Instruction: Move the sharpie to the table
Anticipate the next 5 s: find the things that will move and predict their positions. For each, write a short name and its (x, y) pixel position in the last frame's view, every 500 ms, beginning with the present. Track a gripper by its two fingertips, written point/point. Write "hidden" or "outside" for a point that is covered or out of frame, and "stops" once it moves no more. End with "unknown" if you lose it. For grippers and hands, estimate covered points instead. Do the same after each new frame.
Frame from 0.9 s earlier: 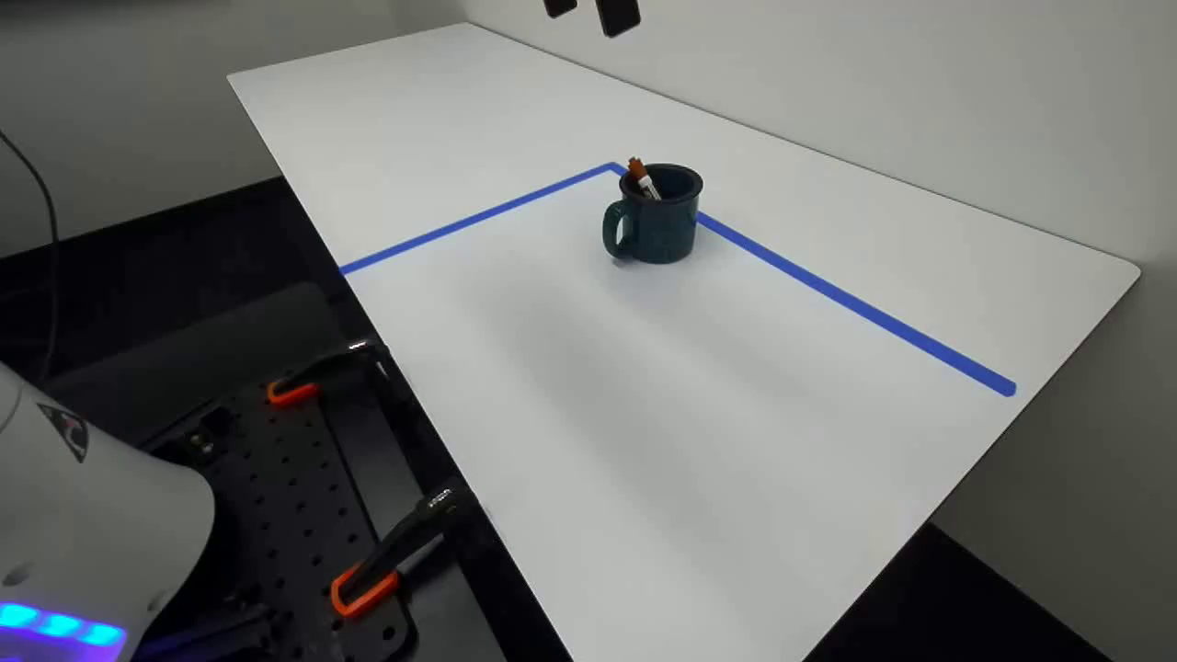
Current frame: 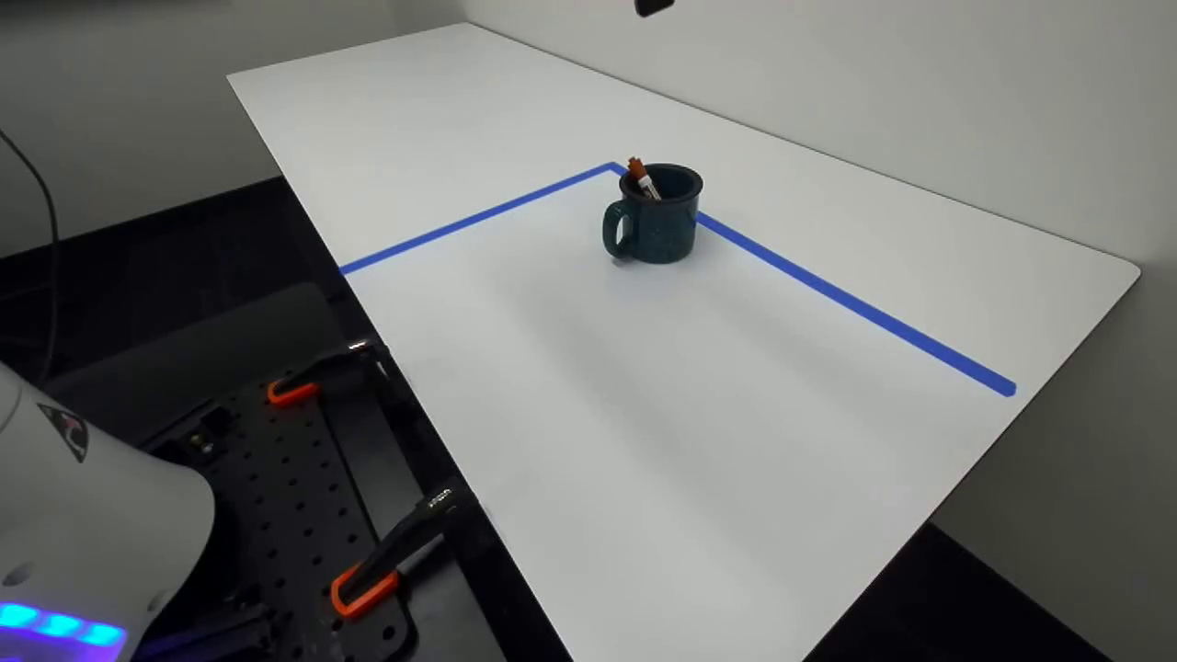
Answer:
gripper: (659, 5)/outside (692, 47)/(671, 5) (668, 102)/(669, 56) (644, 135)/(660, 97) (637, 158)/(659, 121) (641, 181)/(660, 150) (661, 178)/(667, 168) (666, 190)/(676, 173) (664, 199)/(673, 183) (659, 203)/(667, 188) (659, 201)/(663, 194)

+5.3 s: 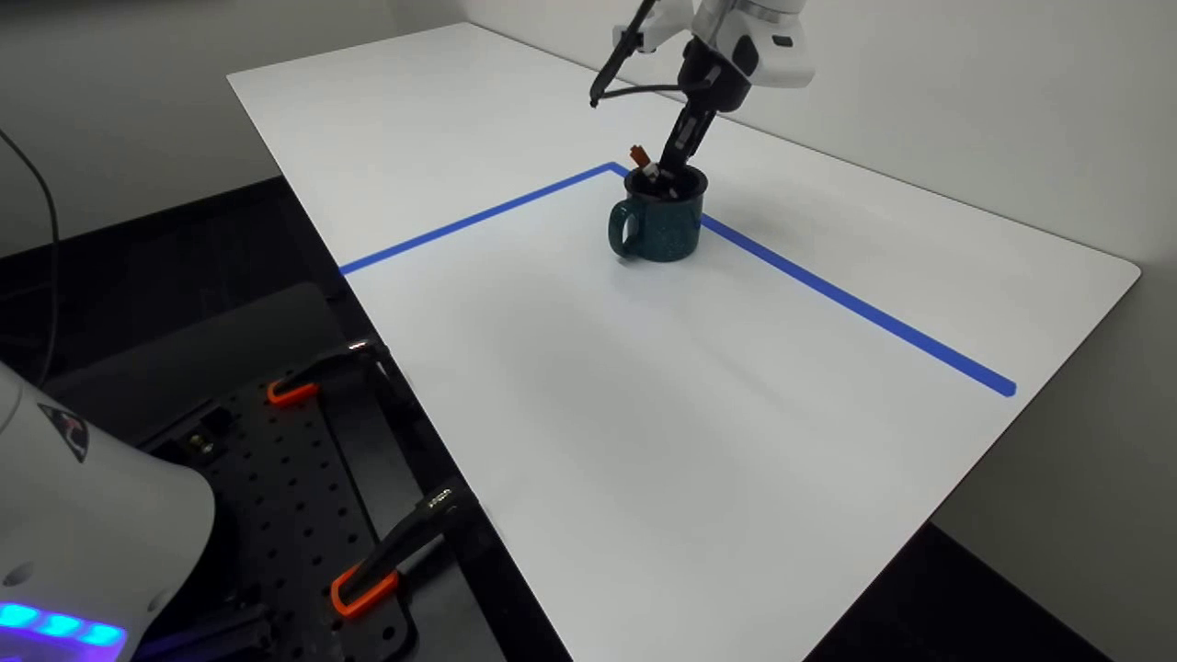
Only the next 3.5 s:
white marker with brown cap: (664, 186) (669, 134) (705, 151) (745, 216) (736, 269) (724, 289) stops
gripper: (663, 191)/(666, 184) (671, 139)/(675, 132) (695, 138)/(699, 132) (759, 218)/(766, 212) (719, 283)/(727, 278) (720, 287)/(730, 282) (728, 277)/(761, 259) unknown

